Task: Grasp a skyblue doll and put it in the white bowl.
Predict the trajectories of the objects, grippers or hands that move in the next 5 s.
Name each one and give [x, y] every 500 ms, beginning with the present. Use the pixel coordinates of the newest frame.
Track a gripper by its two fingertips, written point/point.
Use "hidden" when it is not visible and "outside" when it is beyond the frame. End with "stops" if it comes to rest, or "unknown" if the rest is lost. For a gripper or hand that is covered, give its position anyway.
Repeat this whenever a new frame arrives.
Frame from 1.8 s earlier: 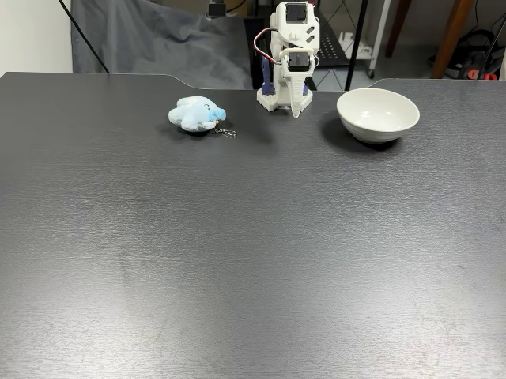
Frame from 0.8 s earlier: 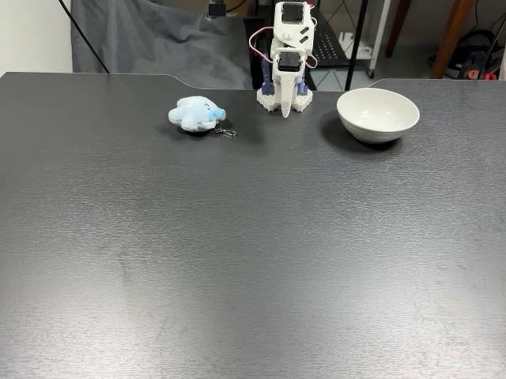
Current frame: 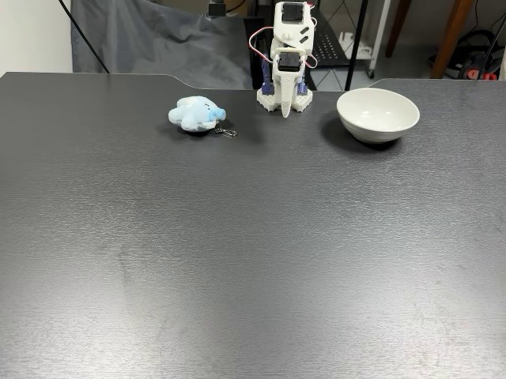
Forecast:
gripper: [284, 118]/[284, 118] [284, 118]/[284, 118] [284, 118]/[284, 118] [284, 126]/[284, 126] [290, 57]/[290, 57] [254, 45]/[254, 45] [208, 29]/[208, 29] [195, 38]/[195, 38] [197, 67]/[197, 67] [197, 70]/[197, 70] [193, 69]/[193, 69]

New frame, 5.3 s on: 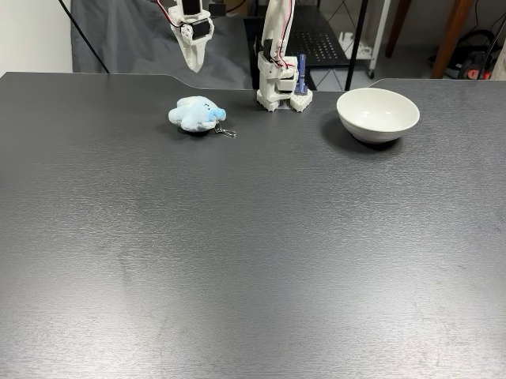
sky-blue plush doll: [197, 114] [197, 114] [197, 114] [197, 114] [199, 115] [201, 117] [202, 118] [202, 118] [205, 115] [207, 112] [210, 109]
gripper: [193, 70]/[195, 71] [191, 56]/[225, 77] [191, 70]/[225, 88] [176, 90]/[208, 110] [186, 106]/[217, 123] [179, 110]/[208, 129] [179, 112]/[210, 131] [181, 118]/[216, 135] [183, 124]/[193, 129] [183, 123]/[183, 123] [183, 124]/[200, 132]

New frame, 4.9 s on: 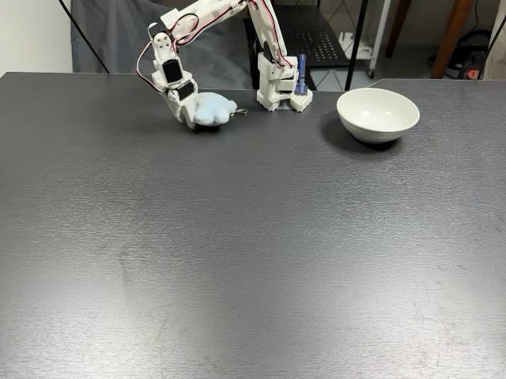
sky-blue plush doll: [210, 109] [210, 109] [210, 109] [210, 109] [210, 111] [210, 111] [205, 111] [189, 107] [179, 107] [304, 96] [342, 77]
gripper: [183, 124]/[192, 129] [182, 120]/[211, 135] [176, 109]/[202, 126] [203, 98]/[229, 112] [214, 100]/[240, 113] [199, 109]/[225, 124] [198, 112]/[219, 124] [189, 110]/[197, 116] [177, 113]/[182, 120] [302, 104]/[316, 107] [336, 85]/[352, 87]

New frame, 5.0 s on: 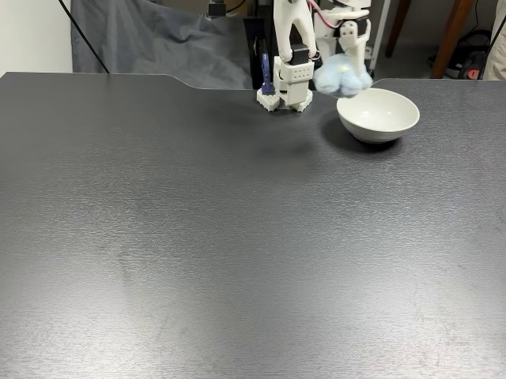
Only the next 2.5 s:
sky-blue plush doll: [342, 77] [360, 77] [377, 77] [384, 77] [379, 118] [379, 118]
gripper: [336, 85]/[352, 87] [371, 70]/[388, 70] [376, 84]/[392, 83] [377, 85]/[393, 84] [375, 83]/[425, 80] [392, 49]/[450, 23]

